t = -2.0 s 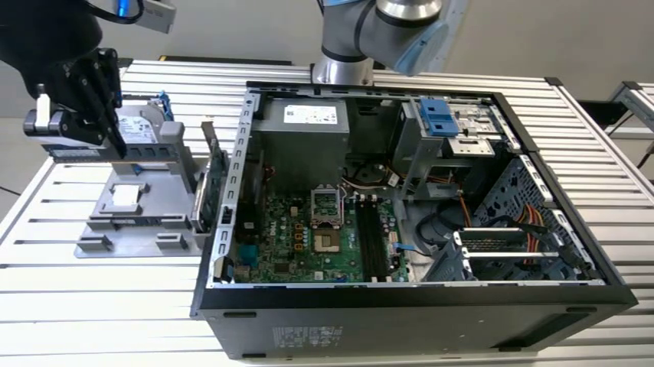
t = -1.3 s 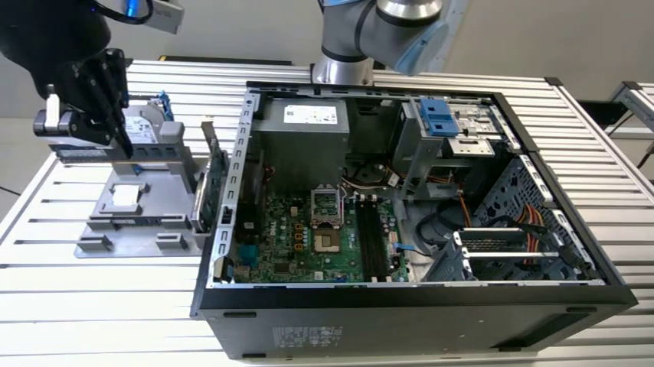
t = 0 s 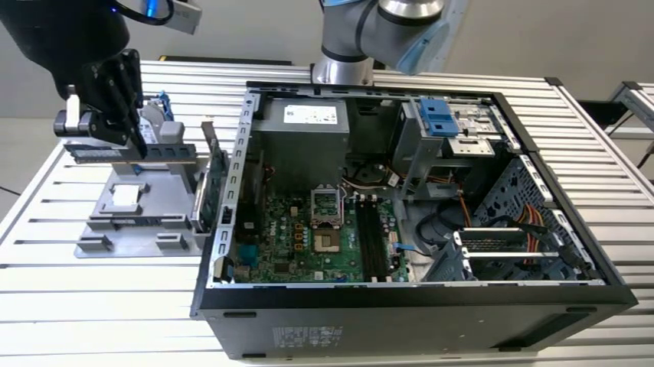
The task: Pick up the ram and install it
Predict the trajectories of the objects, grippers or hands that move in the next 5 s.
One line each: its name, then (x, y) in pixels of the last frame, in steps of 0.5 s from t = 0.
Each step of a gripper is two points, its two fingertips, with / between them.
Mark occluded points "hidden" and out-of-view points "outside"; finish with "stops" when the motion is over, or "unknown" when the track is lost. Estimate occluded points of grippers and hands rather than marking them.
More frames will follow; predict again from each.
RAM stick: (132, 154) (137, 154) (143, 154) (150, 154) (155, 154) (159, 154) (163, 154) (168, 154) (171, 154) (175, 154) (179, 154)
gripper: (138, 154)/(138, 154) (144, 155)/(144, 155) (150, 155)/(150, 155) (156, 155)/(156, 155) (161, 155)/(161, 155) (165, 155)/(165, 155) (169, 155)/(169, 155) (173, 155)/(173, 155) (177, 155)/(177, 155) (181, 155)/(181, 155) (184, 155)/(184, 155)

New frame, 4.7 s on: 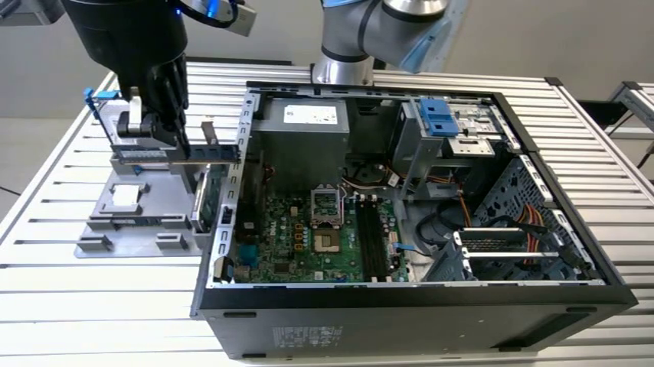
RAM stick: (177, 154) (180, 154) (184, 154) (188, 154) (193, 154) (196, 154) (201, 154) (205, 154) (210, 154) (216, 155) (221, 155)
gripper: (182, 155)/(182, 155) (185, 155)/(185, 155) (190, 155)/(190, 155) (194, 155)/(194, 155) (199, 155)/(199, 155) (203, 156)/(203, 156) (207, 156)/(207, 156) (211, 156)/(211, 156) (217, 156)/(217, 156) (221, 156)/(221, 156) (225, 156)/(225, 156)

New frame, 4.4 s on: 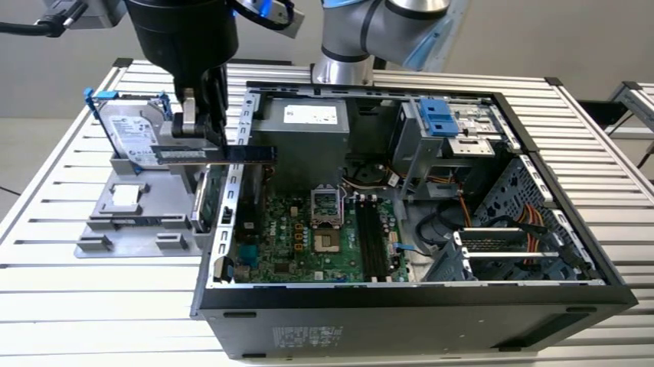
RAM stick: (215, 155) (220, 155) (226, 155) (231, 155) (237, 155) (242, 155) (250, 155) (256, 155) (262, 155) (269, 155) (277, 155)
gripper: (220, 156)/(220, 156) (225, 156)/(225, 156) (230, 156)/(230, 156) (235, 156)/(235, 156) (242, 156)/(242, 156) (248, 156)/(248, 156) (255, 156)/(255, 156) (261, 156)/(261, 156) (267, 157)/(267, 157) (274, 157)/(274, 157) (281, 157)/(281, 157)

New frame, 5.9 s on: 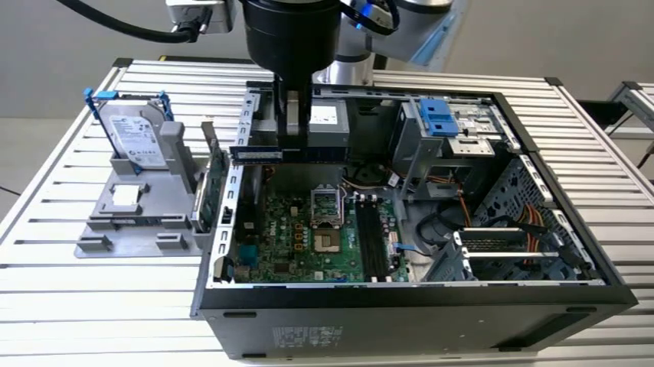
RAM stick: (289, 155) (296, 155) (305, 155) (314, 155) (320, 155) (327, 156) (333, 156) (339, 156) (344, 156) (349, 156) (353, 156)
gripper: (294, 157)/(294, 157) (302, 157)/(302, 157) (310, 157)/(310, 157) (317, 157)/(317, 157) (325, 158)/(325, 158) (331, 158)/(331, 158) (337, 158)/(337, 158) (343, 158)/(343, 158) (347, 158)/(347, 158) (353, 158)/(353, 158) (356, 158)/(356, 158)

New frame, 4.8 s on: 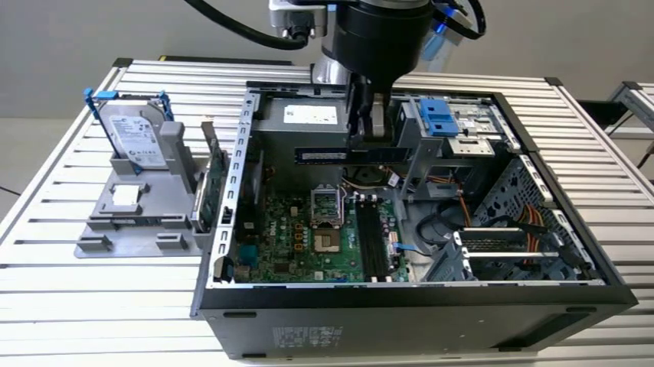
RAM stick: (352, 156) (355, 156) (359, 156) (361, 156) (363, 156) (363, 156) (363, 156) (363, 154) (362, 150) (362, 146) (361, 143)
gripper: (355, 158)/(355, 158) (358, 158)/(358, 158) (361, 158)/(361, 158) (363, 158)/(363, 158) (365, 158)/(365, 158) (365, 158)/(365, 158) (365, 158)/(365, 158) (364, 155)/(364, 155) (364, 151)/(364, 151) (363, 148)/(363, 148) (362, 144)/(362, 144)

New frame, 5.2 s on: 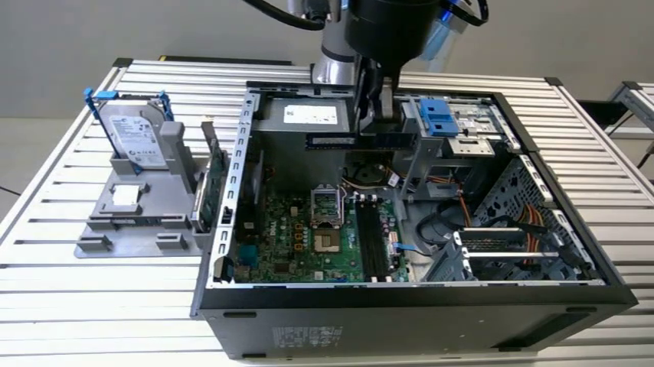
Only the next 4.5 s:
RAM stick: (361, 142) (360, 139) (360, 137) (360, 134) (359, 132) stops
gripper: (362, 143)/(362, 143) (362, 140)/(362, 140) (361, 138)/(361, 138) (361, 135)/(361, 135) (360, 133)/(360, 133) stops

